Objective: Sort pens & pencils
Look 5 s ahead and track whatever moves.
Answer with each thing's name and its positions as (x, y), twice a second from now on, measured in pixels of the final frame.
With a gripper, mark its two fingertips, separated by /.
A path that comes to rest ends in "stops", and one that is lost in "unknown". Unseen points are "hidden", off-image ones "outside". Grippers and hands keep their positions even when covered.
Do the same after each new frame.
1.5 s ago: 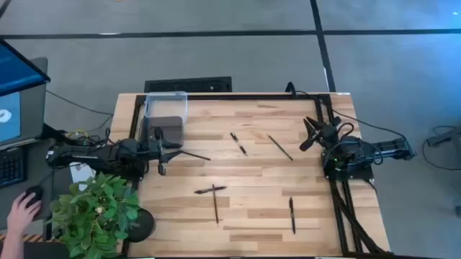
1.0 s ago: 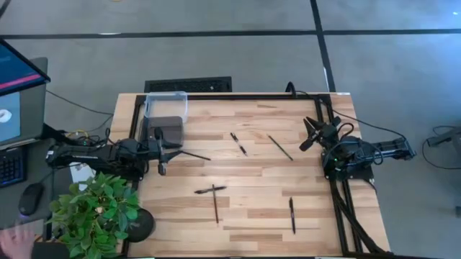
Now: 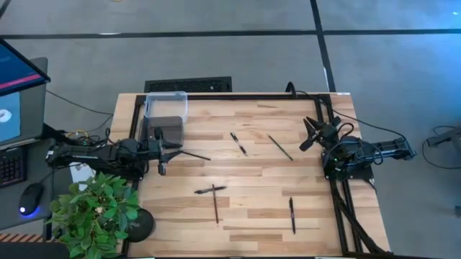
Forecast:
robot's left gripper: (183, 147)/(183, 151) (183, 147)/(183, 151) (183, 147)/(183, 151) (183, 146)/(183, 151) (183, 147)/(183, 151) (183, 147)/(183, 151) (183, 146)/(183, 151) (183, 146)/(183, 151) (183, 148)/(183, 156) stops

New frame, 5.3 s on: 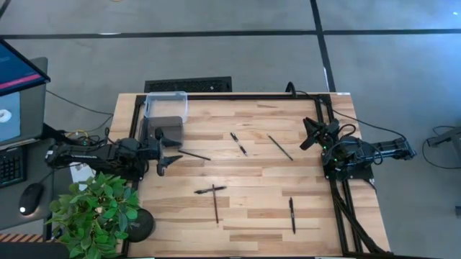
robot's left gripper: (182, 144)/(183, 155) (189, 148)/(188, 161) (194, 147)/(193, 159) (195, 149)/(193, 159) (197, 154)/(194, 164) (197, 152)/(194, 162) (197, 155)/(194, 164) (196, 157)/(195, 162) (197, 158)/(196, 160) stops

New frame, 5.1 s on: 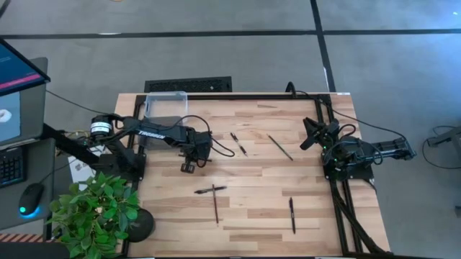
dark pencil: (195, 158) (202, 153) (198, 137) (180, 108) (172, 104) (166, 103) (166, 101) (166, 103) (169, 109) stops
robot's left gripper: (199, 159)/(199, 160) (205, 156)/(205, 156) (204, 135)/(204, 136) (183, 103)/(183, 103) (176, 102)/(176, 103) (168, 103)/(168, 103) (169, 100)/(170, 100) (169, 102)/(169, 102) (169, 107)/(169, 107) stops

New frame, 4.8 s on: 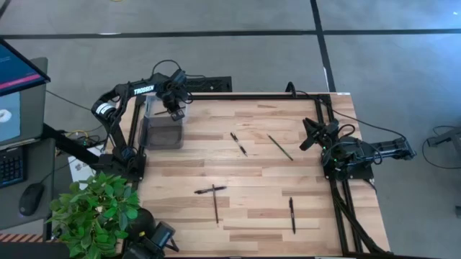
robot's left gripper: (173, 110)/(174, 111) (171, 101)/(172, 102) (192, 109)/(192, 112) (200, 153)/(194, 159) (203, 164)/(198, 170) (208, 167)/(203, 173) (212, 173)/(205, 176) (218, 184)/(213, 190) (217, 186)/(217, 193) (216, 188)/(219, 194) (214, 187)/(223, 191)

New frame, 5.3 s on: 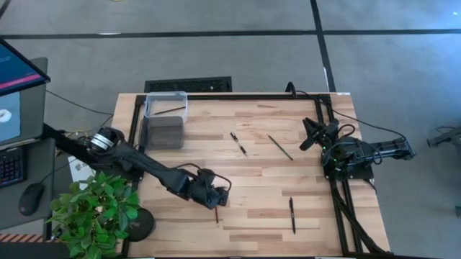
red-brown pencil: (215, 204) (215, 204) (215, 204) (215, 204) (215, 204) (215, 204) (215, 204) (212, 204) (209, 204) (204, 185) (192, 144)
robot's left gripper: (215, 193)/(225, 196) (217, 201)/(228, 203) (210, 196)/(221, 198) (209, 199)/(220, 201) (206, 202)/(217, 204) (207, 200)/(218, 203) (207, 200)/(218, 202) (209, 200)/(213, 201) (211, 200)/(212, 200) (208, 183)/(208, 183) (179, 137)/(179, 137)

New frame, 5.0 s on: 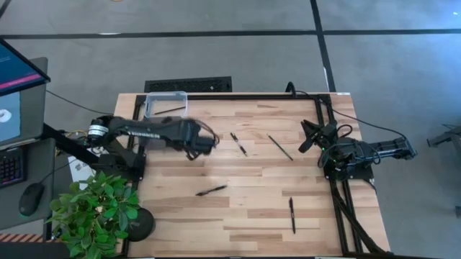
red-brown pencil: (192, 144) (179, 121) (172, 111) (169, 106) (166, 101) (168, 105) (169, 107) (170, 110) stops
robot's left gripper: (179, 137)/(179, 137) (178, 118)/(178, 119) (179, 109)/(179, 109) (173, 106)/(173, 106) (169, 101)/(169, 101) (171, 105)/(171, 105) (172, 106)/(172, 106) (173, 111)/(173, 111) (173, 111)/(173, 111) (171, 110)/(172, 113) (173, 102)/(175, 105)

